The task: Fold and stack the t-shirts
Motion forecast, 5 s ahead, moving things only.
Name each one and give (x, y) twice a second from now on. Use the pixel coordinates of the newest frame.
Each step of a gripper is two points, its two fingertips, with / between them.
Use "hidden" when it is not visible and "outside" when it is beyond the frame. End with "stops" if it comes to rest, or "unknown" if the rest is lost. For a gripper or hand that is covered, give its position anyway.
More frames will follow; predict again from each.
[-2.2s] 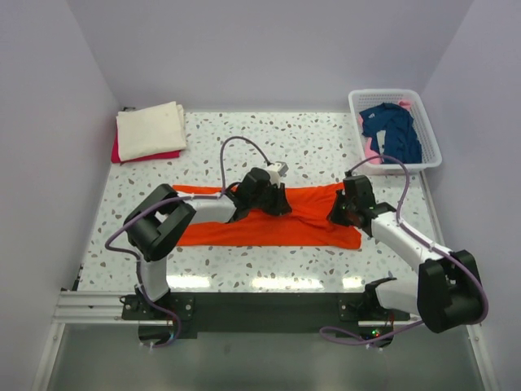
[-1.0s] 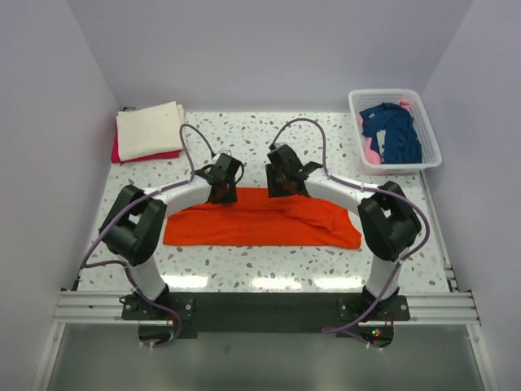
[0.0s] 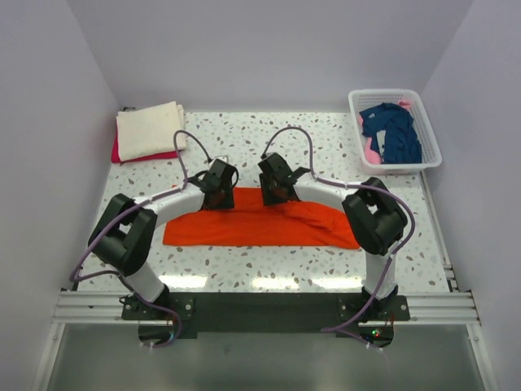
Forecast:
robot's left gripper: (222, 205)/(230, 205) (218, 203)/(226, 202) (202, 201)/(210, 198) (200, 202)/(208, 199) (198, 205)/(206, 203) (196, 209)/(204, 207) (193, 188)/(200, 186) (189, 207)/(195, 205) (185, 209)/(192, 207) (181, 218)/(188, 215) (174, 214)/(181, 210)
robot's right gripper: (265, 202)/(271, 201) (266, 209)/(272, 208) (268, 212)/(274, 211) stops

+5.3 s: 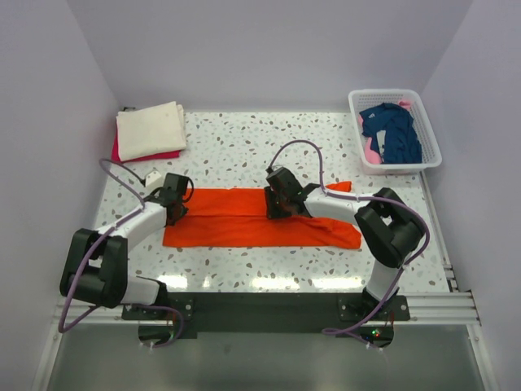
orange t-shirt: (262, 218) (262, 218) (261, 218) (261, 218) (261, 218) (261, 218) (261, 218) (261, 217) (259, 210) (270, 208) (281, 209)
robot's left gripper: (170, 216)/(175, 213) (172, 217)/(172, 217) (166, 217)/(171, 212) (172, 206)/(172, 206) (169, 216)/(169, 216) (166, 208)/(173, 203) (213, 218)/(224, 216) (225, 228)/(236, 228) (236, 230)/(246, 229) (296, 228)/(306, 226) (277, 217)/(292, 216)
robot's right gripper: (267, 215)/(273, 214) (267, 216)/(273, 215) (267, 216)/(273, 215) (267, 216)/(272, 215) (267, 216)/(273, 215) (268, 205)/(281, 203) (313, 209)/(328, 213) (323, 220)/(337, 225) (303, 179)/(316, 181) (277, 144)/(292, 142) (274, 139)/(294, 137)

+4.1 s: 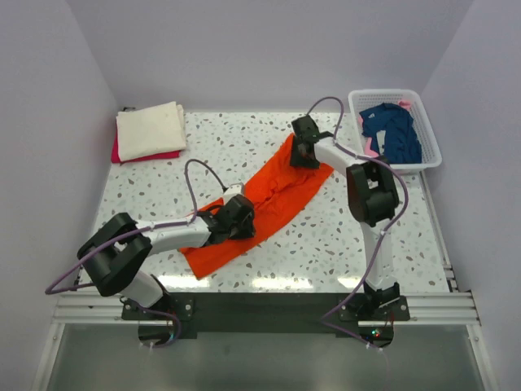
orange t-shirt: (258, 207) (274, 208) (281, 209) stops
robot's left gripper: (245, 232)/(255, 231) (295, 228)/(307, 226) (269, 215)/(283, 215) (238, 217)/(253, 215) (232, 220)/(248, 218) (232, 221)/(247, 220) (232, 224)/(247, 222) stops
robot's right gripper: (295, 166)/(308, 167) (275, 144)/(292, 142) (277, 135)/(297, 134) (284, 146)/(299, 145) (292, 149)/(305, 149) (299, 147)/(299, 147) (303, 146)/(303, 146) (304, 147)/(311, 148) (301, 147)/(305, 147) (301, 151)/(304, 151) (297, 148)/(302, 149)

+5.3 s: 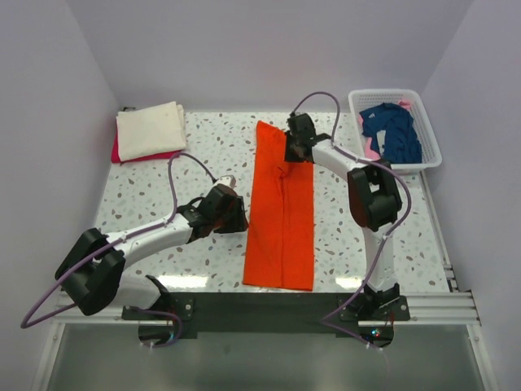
robot's left gripper: (232, 226)/(247, 225) (231, 229)/(248, 228) (231, 245)/(248, 245) (236, 268)/(251, 269) (240, 276)/(252, 277) (242, 286)/(248, 286) (239, 287)/(247, 287) (238, 283)/(247, 282) (243, 278)/(250, 277) (245, 280)/(248, 280) (246, 283)/(246, 283)
robot's right gripper: (287, 158)/(290, 158) (283, 168)/(290, 168) (294, 166)/(309, 167) (316, 242)/(328, 244) (316, 284)/(328, 287) (307, 283)/(317, 288) (301, 281)/(311, 286) (301, 281)/(311, 286) (304, 282)/(314, 288) (305, 282)/(315, 287) (300, 285)/(308, 289)

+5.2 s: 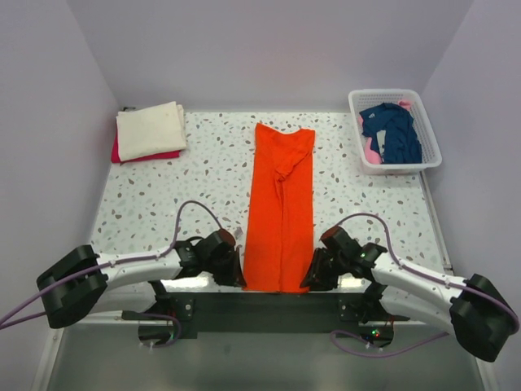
orange t-shirt: (281, 211) (280, 211) (280, 206) (280, 196) (281, 189) (281, 184) stops
robot's left gripper: (245, 285)/(245, 285) (244, 290)/(244, 290) (255, 265)/(255, 265) (260, 231)/(260, 231) (265, 205)/(265, 205) (260, 194)/(260, 194) (258, 188)/(258, 188) (254, 187)/(254, 187) (244, 186)/(259, 183) (261, 185)/(264, 185) (267, 197)/(270, 197)
robot's right gripper: (301, 286)/(306, 289) (309, 290)/(309, 290) (299, 265)/(299, 265) (285, 232)/(285, 232) (296, 206)/(296, 206) (295, 195)/(295, 195) (300, 191)/(300, 191) (302, 190)/(302, 190) (299, 182)/(310, 188) (290, 185)/(298, 186) (290, 193)/(296, 194)

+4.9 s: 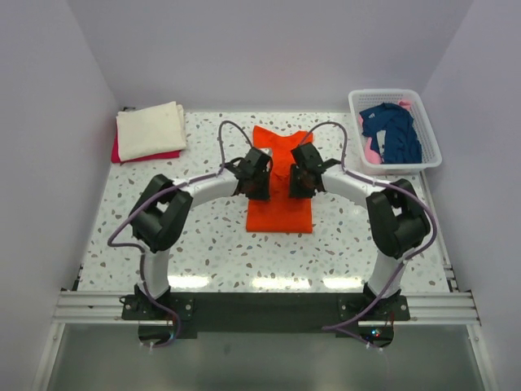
robot's left gripper: (266, 198)/(269, 199) (258, 184)/(260, 184) (253, 180)/(258, 180) (276, 188)/(279, 188) (276, 190)/(279, 190) (275, 190)/(279, 190) (274, 183)/(278, 183) (269, 174)/(277, 174) (247, 193)/(256, 193) (240, 219)/(252, 218) (244, 222)/(255, 221)
robot's right gripper: (290, 195)/(296, 196) (293, 184)/(299, 184) (298, 183)/(304, 183) (301, 176)/(309, 178) (306, 208)/(313, 209) (309, 216)/(317, 217) (309, 214)/(318, 215) (309, 209)/(319, 210) (307, 208)/(318, 209) (308, 221)/(318, 223) (306, 223)/(315, 225)

